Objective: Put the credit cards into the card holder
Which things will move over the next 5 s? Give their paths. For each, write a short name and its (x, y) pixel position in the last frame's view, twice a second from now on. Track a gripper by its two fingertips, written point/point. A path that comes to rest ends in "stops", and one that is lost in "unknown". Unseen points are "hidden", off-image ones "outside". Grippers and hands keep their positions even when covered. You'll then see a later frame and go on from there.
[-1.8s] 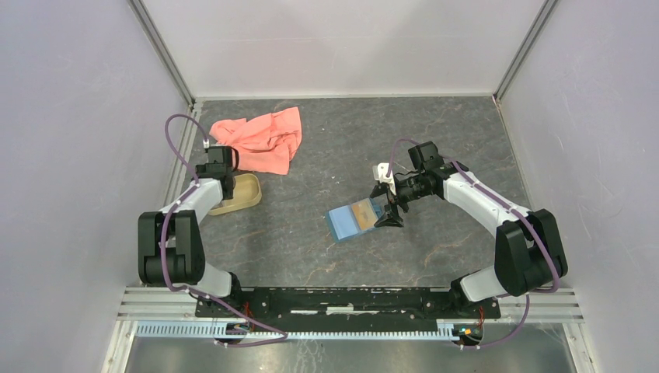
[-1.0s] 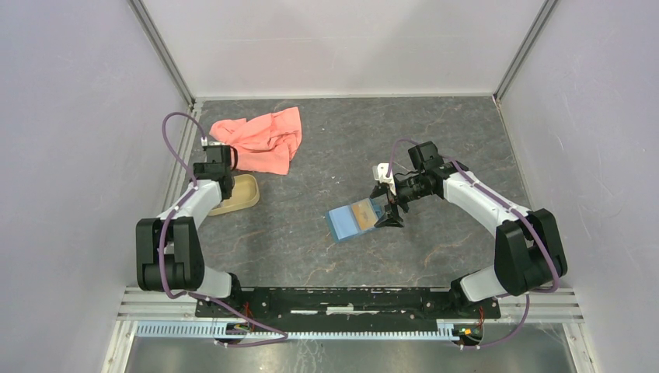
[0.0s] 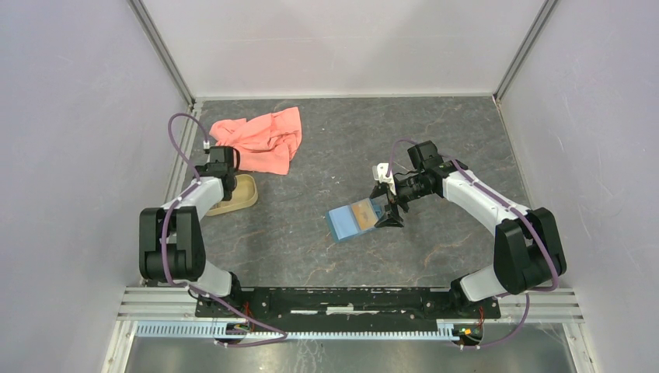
silver credit card: hidden hidden hidden hidden hidden (258, 154) (331, 193) (337, 202) (342, 211) (348, 221) (349, 222)
robot's left gripper: (197, 199)/(212, 198) (199, 197)/(210, 196) (205, 195)/(207, 195) (207, 194)/(207, 194) (214, 190)/(214, 190) (261, 158)/(261, 158) (329, 197)/(329, 197) (353, 201)/(353, 201) (341, 191)/(346, 197) (331, 203)/(339, 213) (347, 222)/(347, 222)
robot's right gripper: (375, 225)/(370, 198) (375, 225)/(370, 198) (375, 225)/(370, 198) (375, 225)/(370, 198) (375, 225)/(371, 198) (377, 226)/(370, 198) (365, 216)/(367, 195) (362, 197)/(361, 190) (358, 198)/(358, 198) (352, 216)/(352, 216) (353, 218)/(353, 218)

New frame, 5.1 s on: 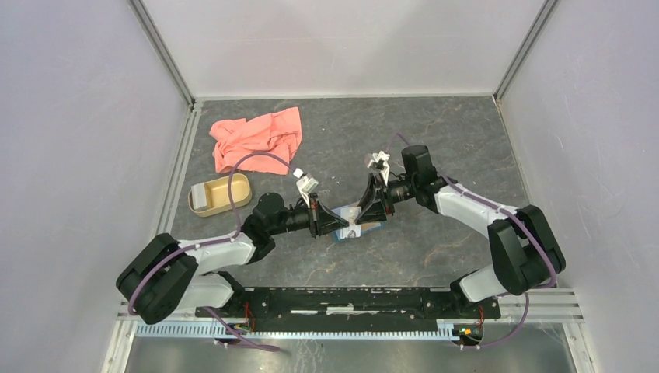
robot's right gripper: (355, 221)/(353, 213) (372, 205)/(374, 199) (373, 214)/(373, 213) stops

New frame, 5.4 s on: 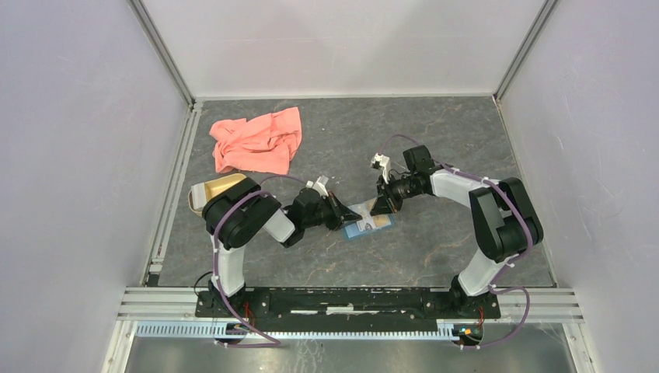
robot's left gripper: (361, 217)/(361, 217) (361, 217)/(364, 214) (359, 216)/(363, 213) (362, 215)/(362, 215) (367, 214)/(367, 214) (366, 215)/(372, 209) (365, 217)/(367, 215) (358, 219)/(358, 219) (360, 211)/(360, 211) (363, 213)/(363, 213) (344, 207)/(352, 217)

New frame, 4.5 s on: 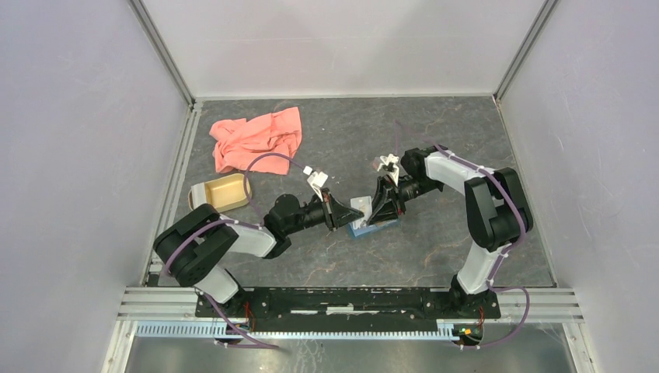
silver credit card: (361, 212) (362, 214) (362, 214) (359, 218) (359, 219) (362, 218) (364, 217) (366, 216) (367, 215) (370, 215) (375, 213)
robot's left gripper: (363, 213)/(363, 213) (344, 207)/(353, 217) (356, 214)/(358, 217) (352, 217)/(352, 217) (357, 221)/(357, 221) (359, 219)/(359, 219) (361, 217)/(361, 217) (362, 218)/(362, 218) (363, 217)/(363, 217) (364, 214)/(364, 214) (370, 215)/(370, 215)
robot's right gripper: (367, 221)/(365, 218) (367, 221)/(367, 221) (366, 221)/(366, 221) (375, 219)/(371, 208) (391, 190)/(391, 190) (393, 197)/(393, 197) (390, 200)/(390, 200) stops

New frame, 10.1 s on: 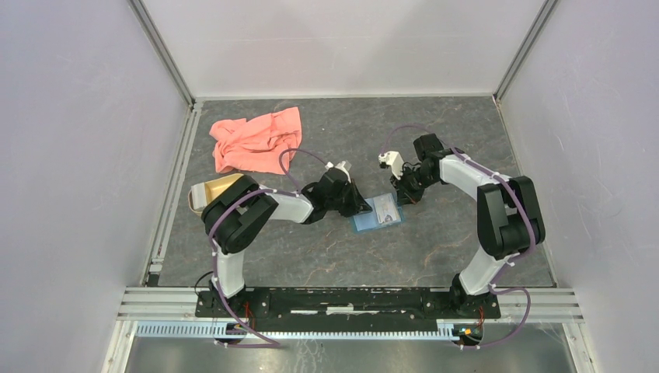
blue card holder: (377, 212) (377, 212) (377, 215) (375, 215) (375, 215) (375, 215) (374, 215) (371, 218) (374, 221) (376, 221) (387, 221)
robot's left gripper: (371, 209)/(371, 209) (377, 210)/(377, 210) (377, 212)/(377, 212) (360, 196)/(363, 196) (317, 202)/(333, 201) (320, 213)/(334, 213) (322, 214)/(336, 214) (324, 217)/(336, 216) (335, 225)/(353, 223) (349, 225)/(362, 221) (369, 221)/(377, 217)
robot's right gripper: (398, 203)/(398, 203) (397, 208)/(397, 208) (397, 210)/(397, 210) (395, 204)/(397, 194) (403, 223)/(400, 202) (399, 211)/(395, 197) (397, 211)/(395, 206) (391, 214)/(391, 213) (395, 218)/(394, 216) stops

